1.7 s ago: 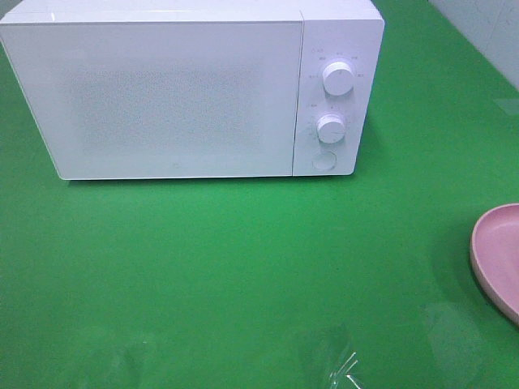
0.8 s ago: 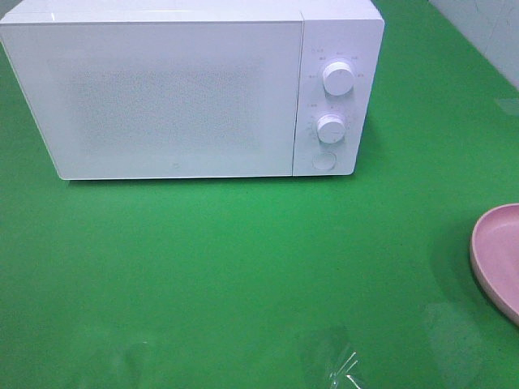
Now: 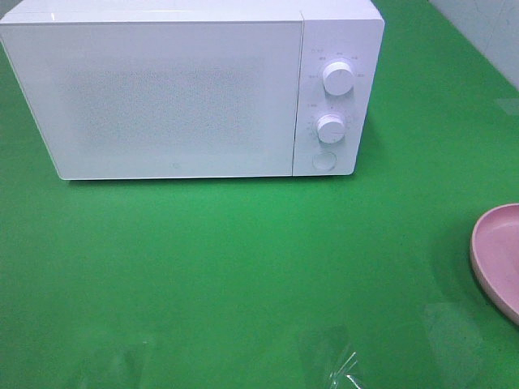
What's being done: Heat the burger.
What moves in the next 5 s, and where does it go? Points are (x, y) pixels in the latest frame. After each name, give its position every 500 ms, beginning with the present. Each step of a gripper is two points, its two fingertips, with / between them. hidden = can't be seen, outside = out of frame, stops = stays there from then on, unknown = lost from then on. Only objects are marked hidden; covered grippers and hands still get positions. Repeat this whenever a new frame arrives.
black robot gripper: outside outside outside (496, 84)/(501, 87) (414, 131)/(422, 133) (365, 159)/(373, 161) (371, 161)/(379, 161) (378, 163)/(386, 161) (367, 181)/(373, 182) (350, 204)/(353, 212) (337, 187)/(340, 194)

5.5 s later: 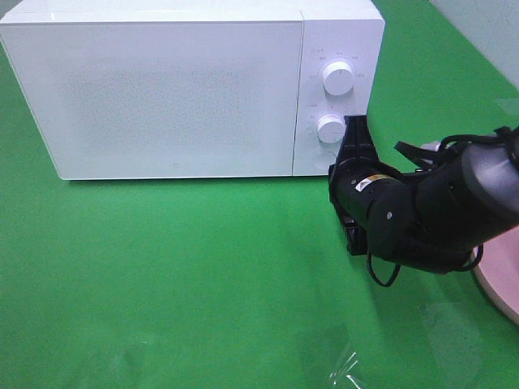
white microwave door: (161, 99) (161, 99) (161, 99) (161, 99) (161, 99) (156, 110) (144, 139) (103, 167) (61, 195) (45, 207) (45, 207)
black robot gripper: (333, 169)/(335, 175) (328, 159)/(330, 165) (330, 154)/(331, 160) (327, 154)/(328, 161) (324, 156)/(324, 163) (320, 156)/(321, 163) (319, 156)/(319, 163) (320, 156)/(321, 162) (321, 155)/(322, 162) (320, 162)/(322, 169) (311, 177)/(313, 183)

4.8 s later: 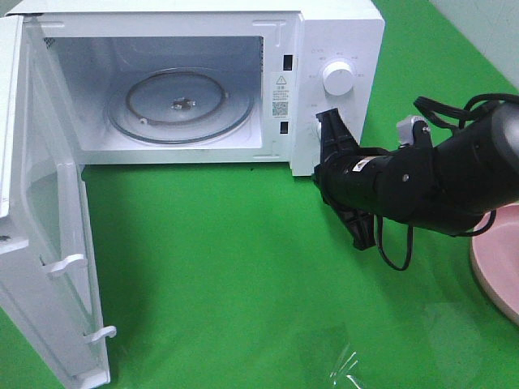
black robot gripper: (319, 170)/(320, 177) (298, 186)/(302, 191) (318, 244)/(326, 248) (352, 255)/(361, 259) (363, 247)/(372, 252) (365, 237)/(375, 241) (336, 216)/(345, 220) (307, 195)/(316, 199) (300, 189)/(309, 194) (325, 199)/(331, 206) (376, 220)/(393, 219)

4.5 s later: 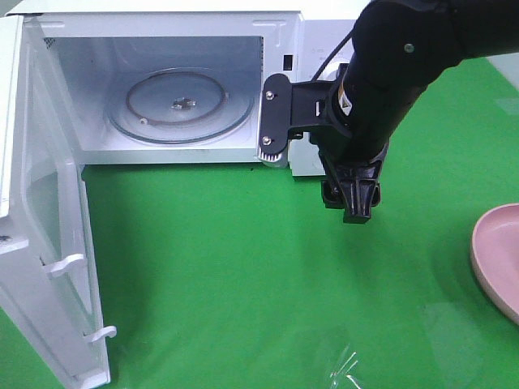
black robot gripper: (325, 199)/(331, 206) (376, 220)/(393, 219) (427, 242)/(455, 232) (478, 263)/(517, 246) (453, 286)/(514, 273) (441, 294)/(501, 283) (458, 291)/(492, 283) (480, 287)/(494, 280) (497, 281)/(507, 274) (509, 269)/(514, 263) (517, 260)/(517, 255)

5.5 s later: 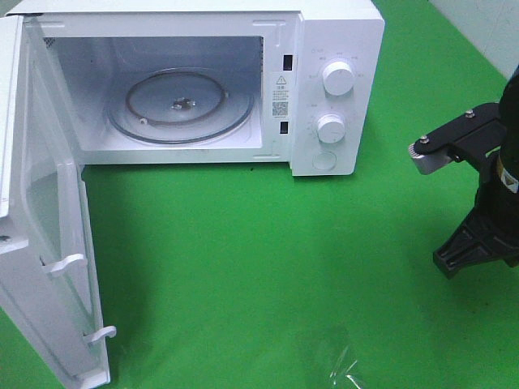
pink plate: hidden (507, 235) (480, 229) (456, 219) (425, 210) (387, 202) (349, 199) (311, 199) (299, 192) (295, 193) (303, 186)
burger: hidden hidden (499, 166) (471, 161) (440, 160) (387, 157) (335, 156) (284, 156) (273, 152) (270, 156) (281, 152)
black robot gripper: (509, 264)/(517, 258) (483, 259)/(491, 251) (462, 263)/(470, 251) (449, 261)/(455, 248) (435, 256)/(441, 242) (412, 250)/(417, 235) (389, 244)/(393, 230) (365, 239)/(368, 224) (355, 224)/(359, 210) (358, 217)/(362, 204) (370, 205)/(374, 192)

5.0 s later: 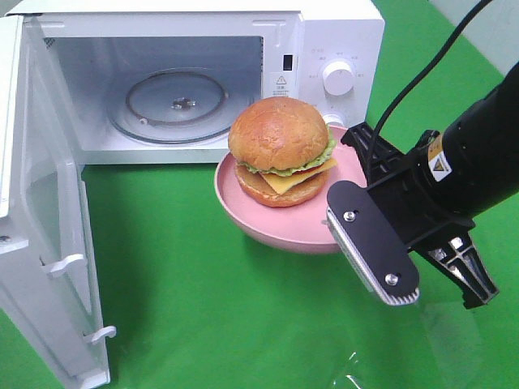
pink plate: (303, 186) (296, 182) (268, 174) (241, 166) (212, 157) (198, 150) (191, 140) (191, 128) (191, 116) (189, 102) (183, 97)
burger: (281, 152) (274, 148) (249, 138) (225, 131) (198, 122) (184, 117) (175, 108) (174, 96) (173, 83) (173, 73) (169, 71)
black robot gripper: (370, 205)/(374, 192) (363, 202)/(368, 189) (333, 194)/(337, 181) (299, 186)/(303, 174) (261, 180)/(264, 167) (242, 173)/(245, 162) (228, 163)/(231, 152) (218, 151)/(221, 140) (209, 139)/(211, 129) (201, 126)/(203, 117) (194, 123)/(196, 114)

